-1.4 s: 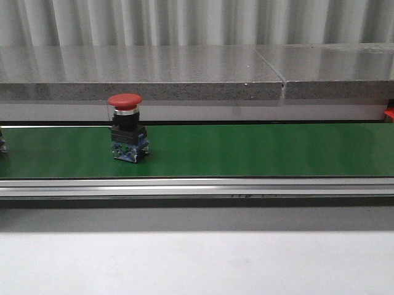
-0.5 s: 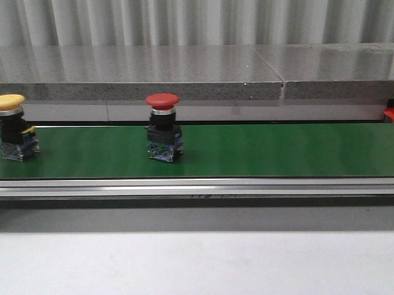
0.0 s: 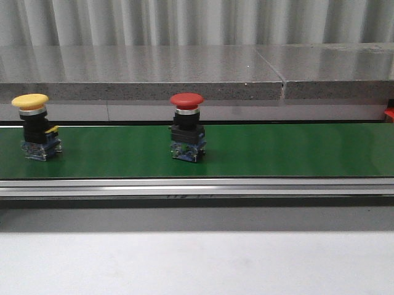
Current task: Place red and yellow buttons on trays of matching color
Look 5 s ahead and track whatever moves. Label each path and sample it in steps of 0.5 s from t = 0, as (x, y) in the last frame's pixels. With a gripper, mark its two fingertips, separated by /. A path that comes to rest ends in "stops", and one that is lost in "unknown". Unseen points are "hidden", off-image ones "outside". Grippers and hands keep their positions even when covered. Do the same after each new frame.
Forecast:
red mushroom push button: (188, 127) (209, 127) (229, 127) (248, 124) (257, 111) hidden hidden hidden hidden hidden hidden
yellow mushroom push button: (37, 127) (58, 127) (78, 127) (98, 126) (118, 126) (141, 126) (162, 126) (183, 126) (203, 125) (221, 125) (243, 125)
robot's right gripper: outside outside (269, 87)/(305, 86) (233, 113)/(267, 109) (253, 72)/(272, 72) outside outside outside outside outside outside

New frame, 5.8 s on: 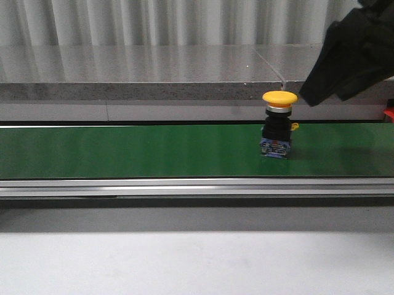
yellow mushroom push button: (278, 125) (294, 119) (303, 116) hidden hidden hidden hidden hidden hidden hidden hidden
robot's right gripper: (315, 92)/(340, 90) (281, 120)/(303, 115) (306, 63)/(322, 63) outside outside outside stops

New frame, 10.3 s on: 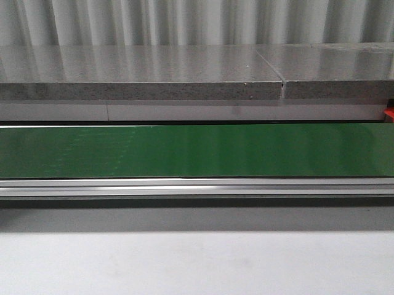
red mushroom push button: hidden hidden hidden hidden hidden hidden hidden hidden (17, 126) (39, 125) (60, 125)

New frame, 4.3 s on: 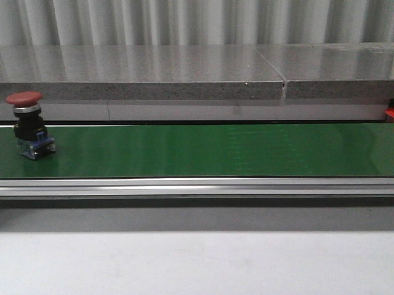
red mushroom push button: (31, 125) (53, 125) (71, 125) (90, 125) (111, 125) (131, 125) (151, 125) (170, 125) (192, 124) (213, 124) (235, 124)
yellow mushroom push button: hidden hidden hidden hidden hidden hidden (1, 129) (13, 126) (31, 125) (50, 125) (72, 125)
robot's right gripper: outside outside outside outside outside outside outside outside outside (380, 32)/outside (282, 100)/(314, 101)

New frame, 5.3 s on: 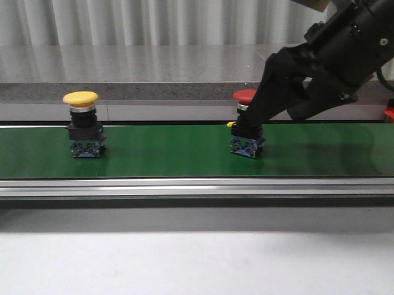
red mushroom push button: (248, 124) (267, 123) (271, 117) hidden hidden hidden hidden hidden hidden hidden hidden
yellow mushroom push button: (85, 125) (102, 124) (122, 124) (142, 124) (162, 124) (185, 124) (206, 124) (227, 123) (246, 123) (265, 123) (283, 122)
robot's right gripper: (259, 115)/(290, 114) (253, 112)/(279, 111) (282, 71)/(298, 73) outside outside outside outside outside outside outside outside

